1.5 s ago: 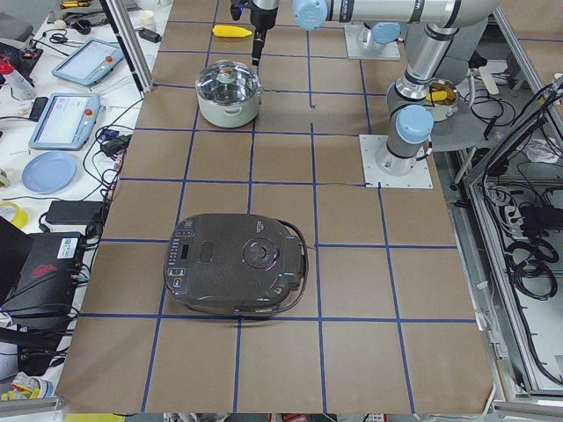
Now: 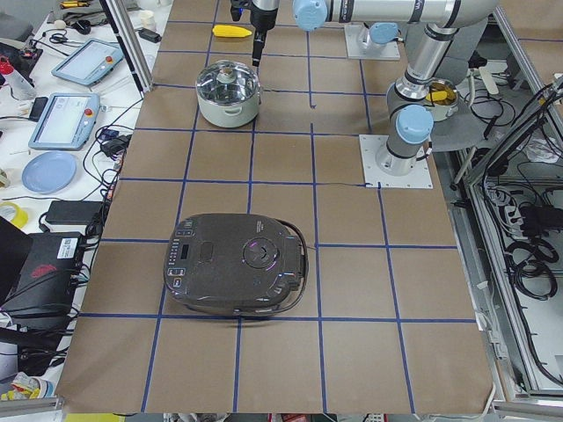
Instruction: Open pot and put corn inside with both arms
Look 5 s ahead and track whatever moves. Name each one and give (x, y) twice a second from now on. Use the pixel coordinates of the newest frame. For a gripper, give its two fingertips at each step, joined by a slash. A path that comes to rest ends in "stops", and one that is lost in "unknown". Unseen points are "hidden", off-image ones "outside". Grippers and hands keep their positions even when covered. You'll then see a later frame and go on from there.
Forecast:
glass pot lid: (228, 82) (228, 82) (228, 82) (228, 82) (228, 82) (227, 81) (227, 81) (220, 86) (217, 111) (222, 148) (228, 169)
yellow corn cob: (231, 32) (231, 32) hidden hidden hidden hidden (225, 12) (224, 18) (224, 31) (226, 49) (226, 68)
robot's left gripper: (255, 69)/(258, 52) (248, 76)/(250, 59) (236, 87)/(236, 70) (229, 85)/(228, 69) (227, 86)/(226, 70) (226, 85)/(225, 70) (225, 83)/(225, 74) (217, 78)/(218, 70) (211, 106)/(212, 97) (216, 152)/(219, 142) (229, 178)/(232, 167)
robot's right gripper: outside (234, 7)/outside (226, 29)/(229, 19) (226, 41)/(229, 31) (227, 42)/(228, 35) (226, 35)/(226, 31) (223, 26)/(224, 22) (220, 27)/(220, 23) (223, 38)/(224, 34) (220, 59)/(222, 55) (220, 75)/(223, 70)

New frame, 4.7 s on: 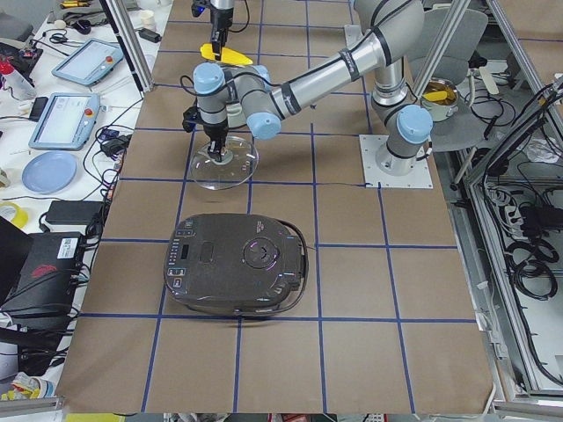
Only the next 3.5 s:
glass pot lid: (223, 163) (230, 172) (237, 181) stops
yellow corn cob: (226, 55) (226, 75) (226, 93) stops
robot's left gripper: (220, 165)/(223, 155) (232, 180)/(235, 169) (234, 182)/(238, 166) (228, 157)/(234, 136) (231, 96)/(234, 76) (250, 64)/(251, 47) (256, 72)/(255, 54) (256, 75)/(254, 57)
robot's right gripper: (219, 67)/(221, 63) (221, 78)/(223, 73) (220, 81)/(226, 71) (220, 66)/(225, 54) (221, 20)/(223, 8) outside outside outside

